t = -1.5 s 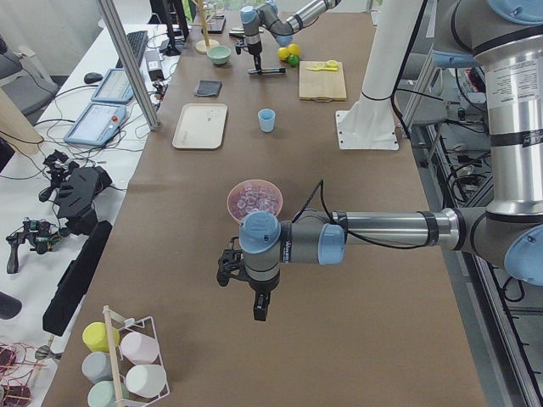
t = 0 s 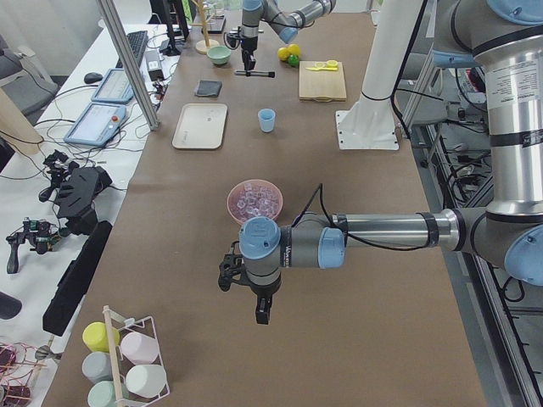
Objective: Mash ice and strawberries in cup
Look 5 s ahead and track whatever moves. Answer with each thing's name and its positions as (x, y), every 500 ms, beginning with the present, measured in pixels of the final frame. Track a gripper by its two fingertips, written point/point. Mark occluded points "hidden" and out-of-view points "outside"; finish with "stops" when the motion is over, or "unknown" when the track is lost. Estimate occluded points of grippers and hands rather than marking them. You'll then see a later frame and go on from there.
metal muddler with black tip: (255, 74) (254, 78) (254, 82) (261, 89) (265, 97) (265, 104) (264, 107) (264, 105) (263, 100) stops
robot's right gripper: (248, 77)/(246, 75) (249, 76)/(246, 74) (248, 84)/(245, 81) (257, 89)/(253, 86) (264, 96)/(259, 94) (260, 97)/(255, 95) (260, 101)/(255, 99) (260, 102)/(255, 100) (259, 94)/(254, 92) (259, 102)/(254, 100) (258, 103)/(253, 101)

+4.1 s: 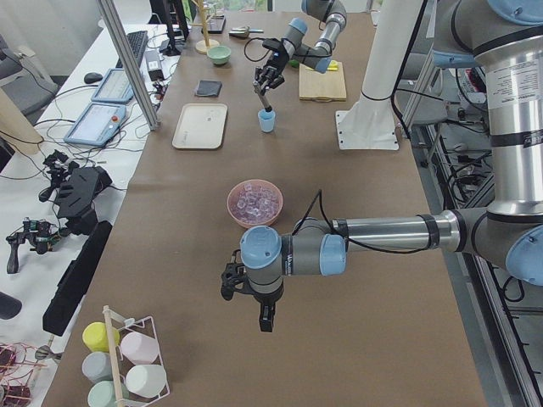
metal muddler with black tip: (263, 99) (261, 99) (260, 99) (260, 94) (263, 78) (268, 70) (271, 66) (271, 63) (271, 60) (270, 62) (269, 64)
robot's right gripper: (259, 95)/(254, 93) (259, 103)/(254, 101) (257, 102)/(252, 100) (255, 91)/(250, 89) (256, 76)/(253, 73) (260, 71)/(258, 69) (266, 65)/(267, 63) (265, 63)/(265, 60) (265, 66)/(265, 63) (264, 68)/(264, 65) (263, 70)/(263, 67)

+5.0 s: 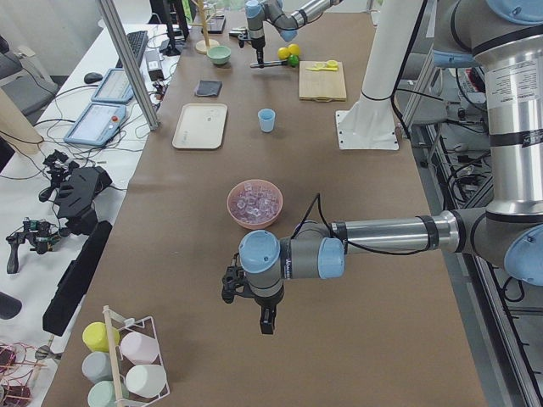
robot's left gripper: (271, 327)/(274, 295) (271, 327)/(274, 295) (271, 327)/(275, 296) (271, 328)/(275, 296) (271, 328)/(275, 296) (271, 328)/(275, 296) (272, 328)/(275, 296) (269, 327)/(273, 295) (257, 313)/(257, 282) stops
robot's right gripper: (263, 70)/(263, 67) (262, 70)/(262, 67) (262, 70)/(263, 68) (263, 71)/(263, 68) (262, 72)/(262, 66) (261, 72)/(261, 63) (252, 64)/(253, 55) (246, 42)/(246, 33) (259, 13)/(257, 4) (278, 2)/outside (282, 3)/outside

